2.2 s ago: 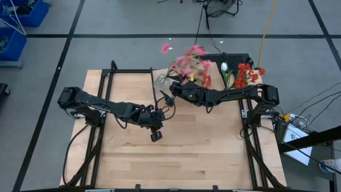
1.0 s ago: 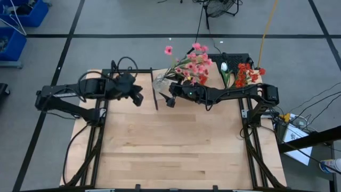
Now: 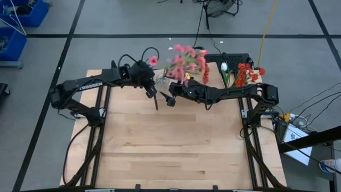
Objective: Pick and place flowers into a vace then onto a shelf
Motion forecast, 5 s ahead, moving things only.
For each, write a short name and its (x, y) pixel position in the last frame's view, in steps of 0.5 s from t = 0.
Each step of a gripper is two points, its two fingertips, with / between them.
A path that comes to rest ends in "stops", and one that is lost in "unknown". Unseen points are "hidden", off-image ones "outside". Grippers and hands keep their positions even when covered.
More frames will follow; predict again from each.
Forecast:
robot's left gripper: (154, 82)/(155, 83) (156, 84)/(157, 86) (155, 86)/(156, 87) (155, 88)/(156, 89) (157, 93)/(158, 95) (163, 96)/(163, 97) (163, 97)/(164, 98) (165, 109)/(165, 110) (157, 118)/(157, 119) (153, 115)/(154, 116) (146, 110)/(146, 112)
robot's right gripper: (160, 91)/(166, 77) (160, 91)/(165, 76) (159, 90)/(166, 76) (163, 91)/(170, 79) (166, 100)/(174, 93) (176, 123)/(183, 114) (197, 120)/(205, 116) (203, 112)/(209, 112) (196, 105)/(202, 101) (172, 110)/(179, 103) (155, 110)/(161, 103)

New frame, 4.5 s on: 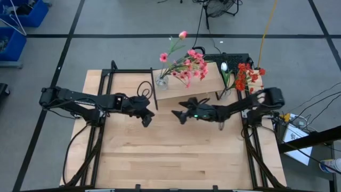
glass vase with pink flowers: (181, 66) (181, 65) (180, 65) (179, 59) (174, 60) (171, 65) (169, 72) stops
wooden shelf with black legs: (188, 82) (188, 81) (188, 81) (187, 80) (181, 82) (178, 84) (175, 89) stops
robot's left gripper: (153, 115)/(154, 116) (146, 110)/(146, 112) (142, 109)/(142, 110) (142, 108)/(142, 109) (141, 108)/(142, 109) (141, 108)/(141, 109) (140, 108)/(141, 109) (145, 107)/(145, 109) (159, 114)/(159, 116) (168, 117)/(168, 118) (170, 117)/(170, 119)
robot's right gripper: (172, 110)/(179, 103) (155, 110)/(161, 103) (151, 103)/(156, 98) (148, 101)/(152, 97) (141, 104)/(144, 100) (139, 111)/(143, 106) (140, 123)/(145, 116) (154, 122)/(165, 114) (170, 124)/(182, 118) (198, 118)/(212, 117) (214, 108)/(227, 109)

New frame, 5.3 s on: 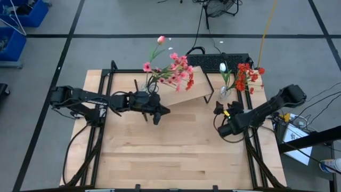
glass vase with red flowers and tulips: (238, 79) (238, 79) (238, 79) (238, 79) (238, 79) (238, 79) (239, 79) (239, 79) (238, 80) (239, 79) (241, 72)
robot's left gripper: (170, 111)/(170, 112) (169, 105)/(170, 107) (169, 105)/(170, 106) stops
robot's right gripper: (216, 101)/(226, 103) (222, 94)/(231, 97) (221, 95)/(228, 98) (219, 94)/(230, 94) (220, 90)/(232, 91) (222, 88)/(234, 88) (222, 86)/(234, 87) (223, 87)/(228, 87) (218, 90)/(222, 90) (219, 86)/(223, 86) (220, 77)/(225, 77)

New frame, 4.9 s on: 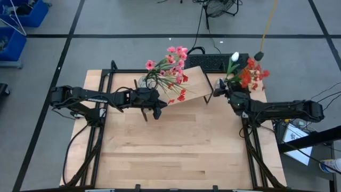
glass vase with red flowers and tulips: (241, 75) (242, 62) (221, 60) (214, 61) (207, 62) (208, 63) (211, 65) stops
robot's left gripper: (167, 104)/(167, 106) (167, 104)/(167, 106) (167, 104)/(167, 106) (166, 105)/(167, 106) (166, 105)/(167, 106) (166, 105)/(167, 106) (166, 105)/(167, 106) (166, 105)/(167, 107) (167, 112)/(167, 113) (164, 127)/(164, 128) (154, 121)/(154, 122)
robot's right gripper: (220, 79)/(225, 79) (221, 69)/(226, 68) (202, 70)/(206, 68) (192, 77)/(196, 74) (191, 78)/(196, 75) (189, 79)/(197, 75) (189, 80)/(200, 74) (190, 86)/(200, 81) (189, 93)/(199, 87) (187, 105)/(190, 102) (193, 119)/(193, 119)

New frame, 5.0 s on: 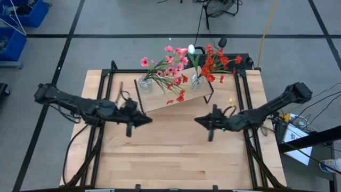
robot's left gripper: (154, 121)/(154, 122) (143, 113)/(143, 114) (140, 118)/(140, 119) (127, 112)/(127, 113) stops
robot's right gripper: (193, 119)/(193, 119) (215, 108)/(215, 108) (222, 99)/(222, 99) (226, 99)/(226, 99) stops

